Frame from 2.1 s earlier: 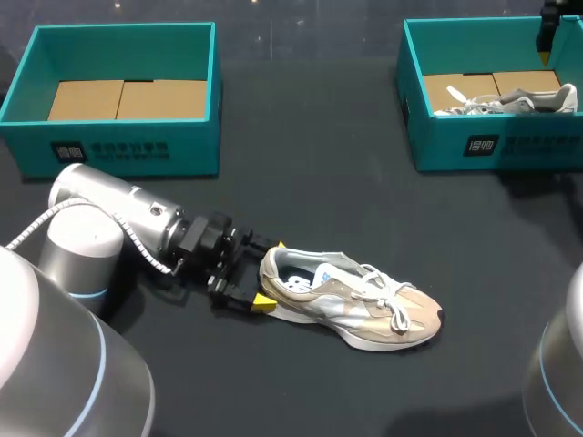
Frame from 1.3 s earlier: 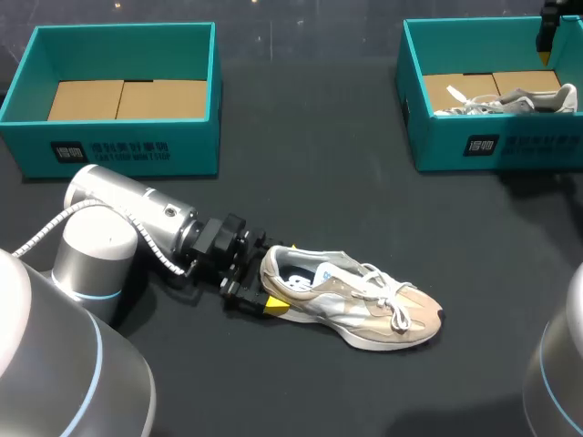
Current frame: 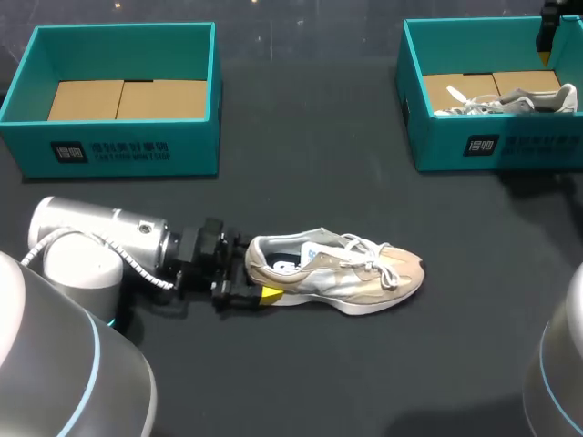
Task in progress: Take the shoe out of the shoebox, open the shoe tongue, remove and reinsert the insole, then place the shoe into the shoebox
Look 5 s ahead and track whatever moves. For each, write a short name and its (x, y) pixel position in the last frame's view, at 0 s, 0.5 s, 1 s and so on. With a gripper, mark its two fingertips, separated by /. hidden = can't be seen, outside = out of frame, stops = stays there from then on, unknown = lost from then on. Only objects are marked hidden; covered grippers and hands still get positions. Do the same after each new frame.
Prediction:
robot's right gripper: (545, 64)/outside (545, 64)/outside (545, 64)/outside (545, 64)/outside (530, 69)/outside (469, 108)/(525, 110) (404, 152)/(461, 156) (379, 168)/(436, 167) (358, 188)/(414, 183) (321, 213)/(376, 207) (316, 223)/(371, 216)

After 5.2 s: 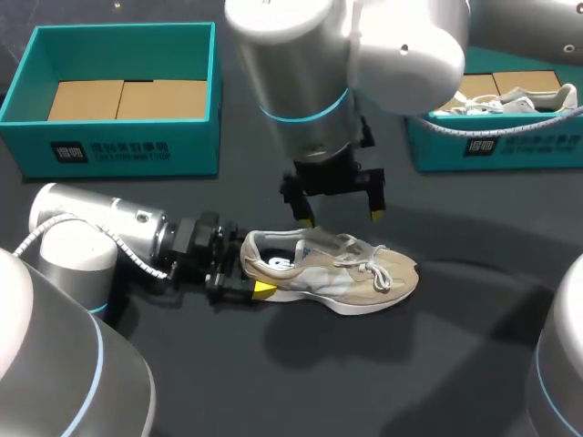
robot's right gripper: (314, 225)/(368, 219) (299, 231)/(352, 226) (300, 236)/(353, 231) (287, 246)/(338, 237) (284, 254)/(333, 242) (288, 261)/(335, 246) (295, 263)/(340, 247) (307, 260)/(352, 244) (313, 258)/(358, 241) (320, 256)/(352, 245) (332, 253)/(354, 248)

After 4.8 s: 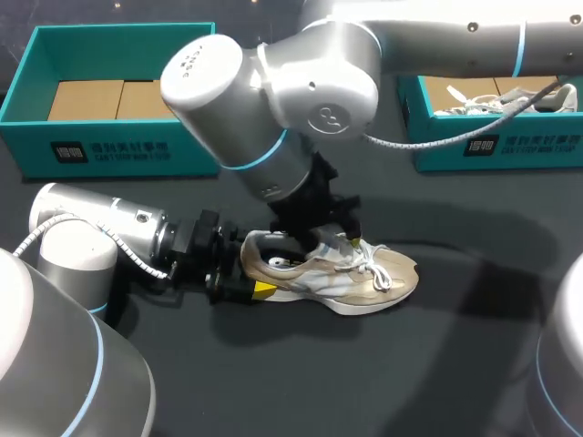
robot's right gripper: (325, 256)/(354, 247) (337, 252)/(359, 247) (332, 253)/(357, 247) (327, 257)/(349, 251) (336, 248)/(338, 247) (356, 249)/(358, 249) (376, 248)/(378, 248) (394, 251)/(400, 252) (405, 256)/(426, 257) (397, 238)/(418, 239) (373, 209)/(396, 204)

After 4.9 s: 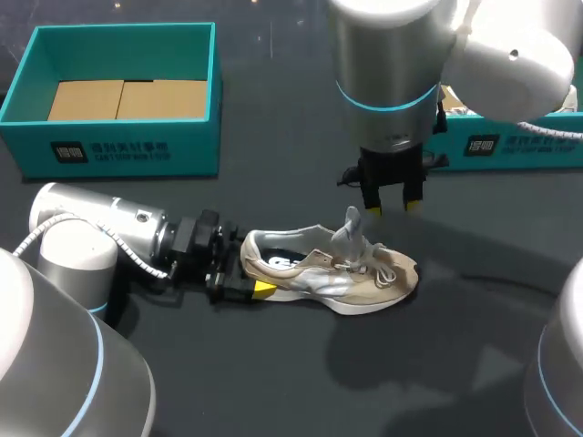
robot's right gripper: (379, 213)/(402, 209) (333, 203)/(349, 193) (313, 213)/(313, 213) (313, 224)/(313, 223) (303, 239)/(303, 239) (285, 247)/(285, 246) (286, 247)/(286, 247) (294, 252)/(294, 252) (304, 257)/(304, 257) (315, 263)/(316, 257) (320, 272)/(322, 259)

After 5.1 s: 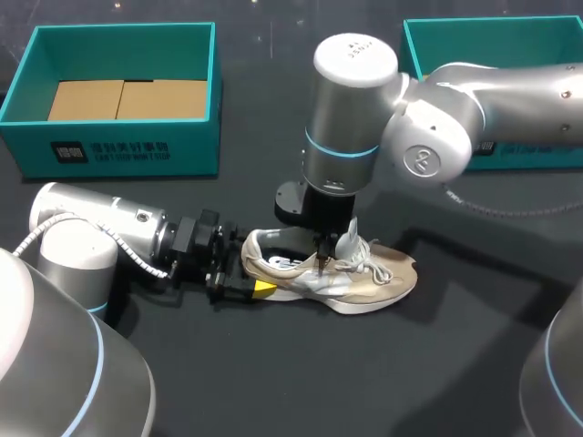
black insole with white logo: (328, 277) (328, 277) (328, 276) (329, 270) (326, 263) (314, 258) (302, 256) stops
robot's right gripper: (320, 274)/(322, 261) (318, 276)/(318, 274) (316, 275)/(317, 273) (322, 263)/(322, 261) (319, 252)/(319, 250) (302, 250)/(301, 248) (292, 253)/(289, 238) (294, 245)/(296, 228) (288, 247)/(291, 227) (281, 250)/(282, 234) (277, 254)/(277, 245)

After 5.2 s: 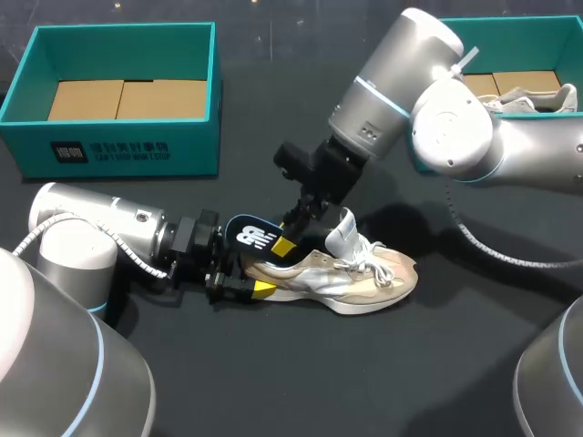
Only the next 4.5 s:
black insole with white logo: (302, 255) (296, 253) (291, 252) (268, 219) (270, 205) (299, 167) (326, 163) (341, 172) (351, 185) (367, 203)
robot's right gripper: (276, 255)/(276, 247) (273, 252)/(273, 251) (265, 250)/(265, 249) (239, 221)/(239, 220) (251, 202)/(251, 201) (278, 147)/(278, 146) (305, 142)/(305, 140) (322, 153)/(322, 152) (332, 169)/(332, 167) (351, 182)/(352, 180)

